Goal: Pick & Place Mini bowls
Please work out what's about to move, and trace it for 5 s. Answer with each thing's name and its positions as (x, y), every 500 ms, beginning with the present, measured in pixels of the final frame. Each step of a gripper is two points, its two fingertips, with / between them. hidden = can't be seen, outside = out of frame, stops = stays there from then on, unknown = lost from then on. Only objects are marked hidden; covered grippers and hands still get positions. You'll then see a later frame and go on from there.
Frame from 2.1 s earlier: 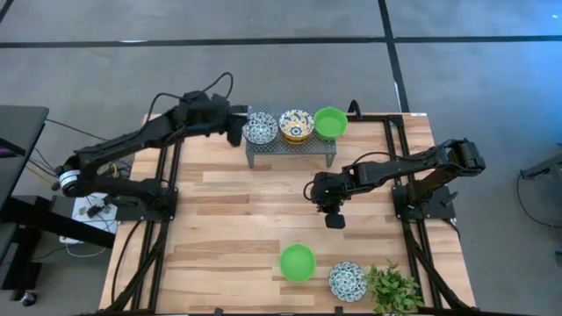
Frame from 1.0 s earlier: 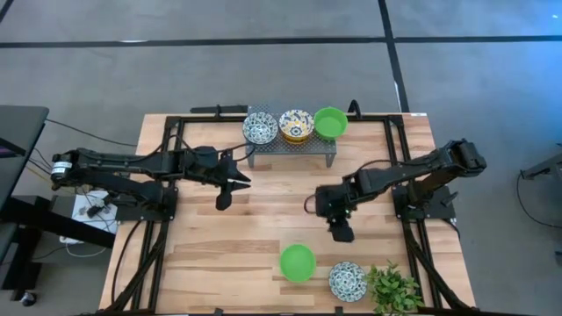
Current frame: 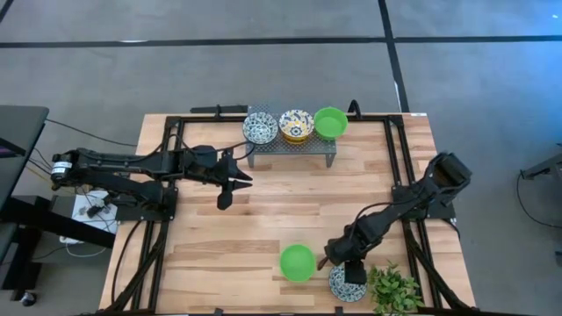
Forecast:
blue patterned bowl: (348, 282) (342, 272) (308, 212) (306, 206) (304, 203) (302, 203) (300, 201) (301, 202) (300, 201) (296, 198) (292, 194)
robot's left gripper: (252, 180)/(252, 185) (253, 179)/(253, 184) (254, 179)/(254, 183) (268, 195)/(267, 200) (283, 200)/(280, 209) (286, 204)/(283, 214) (288, 208)/(284, 218) (289, 207)/(285, 217) (292, 206)/(288, 216) (290, 208)/(287, 214) (288, 210)/(288, 210)
robot's right gripper: (351, 270)/(351, 260) (341, 258)/(341, 257) (312, 203)/(312, 202) (313, 190)/(313, 190) (311, 195)/(312, 194) (299, 191)/(301, 189) (293, 188)/(295, 185) (313, 179)/(314, 175) (319, 194)/(320, 190) (313, 195)/(313, 191) (313, 196)/(314, 192)

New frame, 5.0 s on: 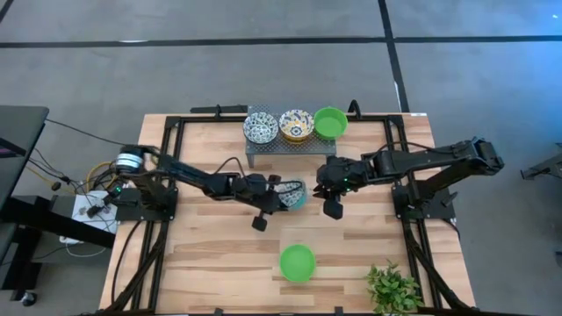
blue patterned bowl: (292, 194) (259, 151) (253, 127) (252, 125) (253, 124) (254, 123) (255, 123) (258, 126) stops
robot's left gripper: (288, 210)/(288, 210) (262, 171)/(262, 171) (256, 145)/(256, 145) (256, 141)/(256, 142) (256, 140)/(256, 142) (257, 141)/(258, 143) (256, 136)/(257, 140) (257, 134)/(258, 140) (257, 134)/(260, 145) (260, 149)/(262, 162) (262, 162)/(264, 175)
robot's right gripper: (313, 196)/(314, 192) (308, 204)/(308, 200) (306, 195)/(306, 192) (306, 194)/(306, 191) (306, 194)/(306, 191) (306, 195)/(306, 191) (306, 195)/(306, 191) (306, 194)/(306, 191) (305, 195)/(306, 191) (301, 216)/(301, 210) (302, 250)/(301, 241)

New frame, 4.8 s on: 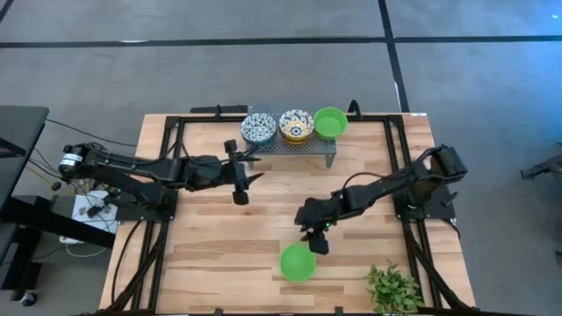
green bowl: (298, 262) (292, 270) (291, 274) (295, 268) (311, 230) (328, 163) (339, 115) (331, 118) stops
robot's left gripper: (261, 159)/(263, 172) (261, 162)/(263, 175) (261, 163)/(263, 175) (261, 163)/(263, 175) (261, 163)/(263, 175) (261, 163)/(263, 175) (261, 163)/(263, 175) (261, 163)/(263, 175) (261, 163)/(263, 175) (254, 152)/(258, 163) (218, 151)/(223, 162)
robot's right gripper: (301, 240)/(301, 232) (301, 253)/(301, 245) (297, 262)/(296, 254) (297, 259)/(297, 254) (309, 227)/(309, 227) (337, 142)/(338, 142) (352, 105)/(352, 105) (342, 109)/(342, 109) (340, 110)/(343, 108) (337, 118)/(340, 114) (347, 149)/(348, 145)

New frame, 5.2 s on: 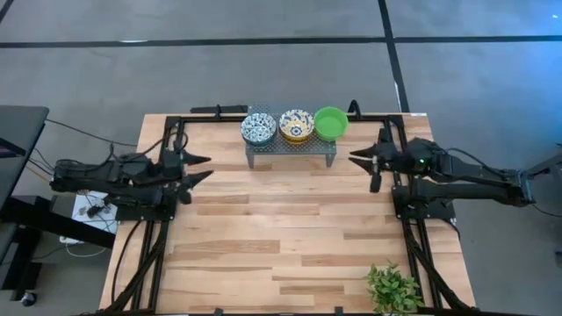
robot's left gripper: (212, 158)/(214, 170) (208, 170)/(207, 181) (214, 177)/(213, 189) stops
robot's right gripper: (348, 157)/(349, 153) (361, 176)/(360, 171) (359, 183)/(359, 178) (356, 181)/(355, 176) (353, 175)/(353, 171) stops

